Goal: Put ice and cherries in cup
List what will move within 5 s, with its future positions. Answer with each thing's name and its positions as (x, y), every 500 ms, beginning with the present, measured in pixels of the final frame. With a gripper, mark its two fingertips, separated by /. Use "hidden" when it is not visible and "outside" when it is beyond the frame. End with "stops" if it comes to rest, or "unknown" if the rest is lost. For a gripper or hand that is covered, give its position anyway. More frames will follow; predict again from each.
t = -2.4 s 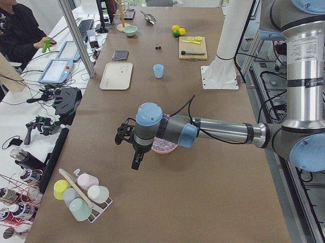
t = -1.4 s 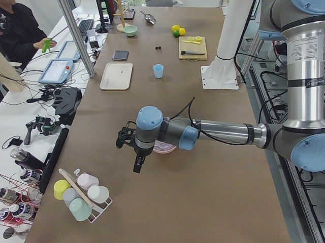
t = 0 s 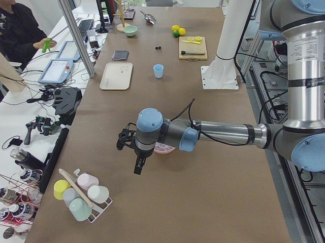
robot's left gripper: (137, 170)/(143, 153) (130, 155)/(140, 141) (136, 142)/(144, 128) (140, 129)/(150, 118) (150, 129)/(160, 119) (154, 130)/(161, 122) (154, 130)/(161, 123) stops

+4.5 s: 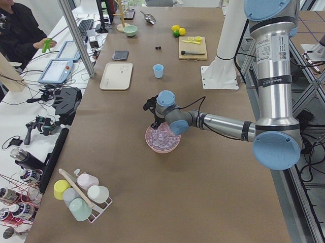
robot's left gripper: (156, 129)/(161, 123) (157, 129)/(161, 125) (157, 129)/(161, 125) (159, 128)/(160, 127) (160, 128)/(160, 128) (158, 135)/(164, 128) (157, 141)/(166, 130) (158, 142)/(165, 132) (157, 142)/(164, 133) (158, 140)/(163, 134) (159, 141)/(164, 134)

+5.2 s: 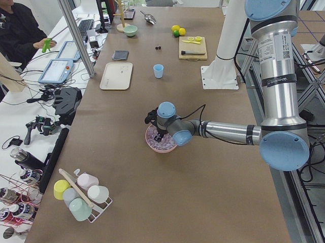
clear ice cube: (157, 140) (157, 140) (156, 136) (155, 131) (155, 125) (157, 105) (160, 85) (162, 65) (160, 66) stops
robot's left gripper: (159, 141)/(164, 134) (160, 141)/(165, 135) (162, 138)/(164, 136) (163, 136)/(165, 134) (158, 126)/(161, 124) (145, 100)/(147, 98) (151, 67)/(152, 65) (163, 64)/(164, 62) (161, 66)/(163, 64) (158, 66)/(159, 64) (157, 69)/(160, 63)

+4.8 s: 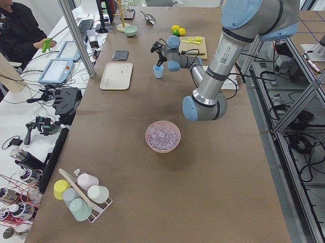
robot's left gripper: (158, 67)/(159, 64) (156, 70)/(161, 62) (150, 85)/(155, 77) (151, 108)/(157, 98) (156, 129)/(165, 120) (155, 133)/(165, 124) (153, 136)/(163, 127) (156, 139)/(166, 129) (160, 146)/(167, 134) (161, 145)/(167, 133) (163, 145)/(169, 133)
robot's right gripper: outside outside outside outside outside (162, 0)/outside (161, 1)/outside (160, 1)/outside (159, 2)/outside stops

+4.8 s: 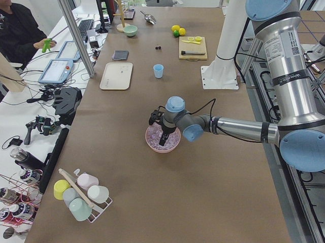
robot's left gripper: (161, 145)/(168, 133) (164, 144)/(170, 133) (166, 144)/(171, 133) (166, 144)/(171, 135) (167, 146)/(171, 136) (167, 146)/(171, 137) (167, 146)/(172, 138) (168, 146)/(172, 138) (168, 147)/(172, 139) (169, 146)/(172, 139) (164, 141)/(167, 134)

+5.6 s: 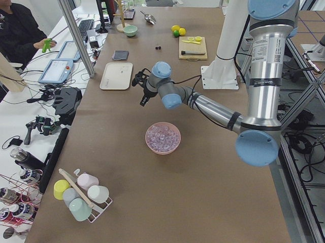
clear ice cube: (142, 105) (149, 84) (156, 65) (157, 66) (157, 66) hidden hidden hidden hidden hidden hidden
robot's left gripper: (143, 106)/(147, 100) (143, 73)/(146, 67) (155, 65)/(157, 60) (155, 66)/(157, 61) (156, 67)/(158, 62) (157, 68)/(160, 59) (150, 68)/(154, 59) (129, 75)/(133, 65) (117, 74)/(121, 65) (109, 86)/(114, 76) (107, 93)/(113, 84)
robot's right gripper: (158, 2)/outside (157, 1)/outside (156, 1)/outside (156, 1)/outside (156, 1)/outside (156, 2)/outside (153, 5)/(152, 2) (149, 19)/(148, 16) (152, 32)/(151, 28) (155, 40)/(155, 35) (156, 45)/(155, 40)

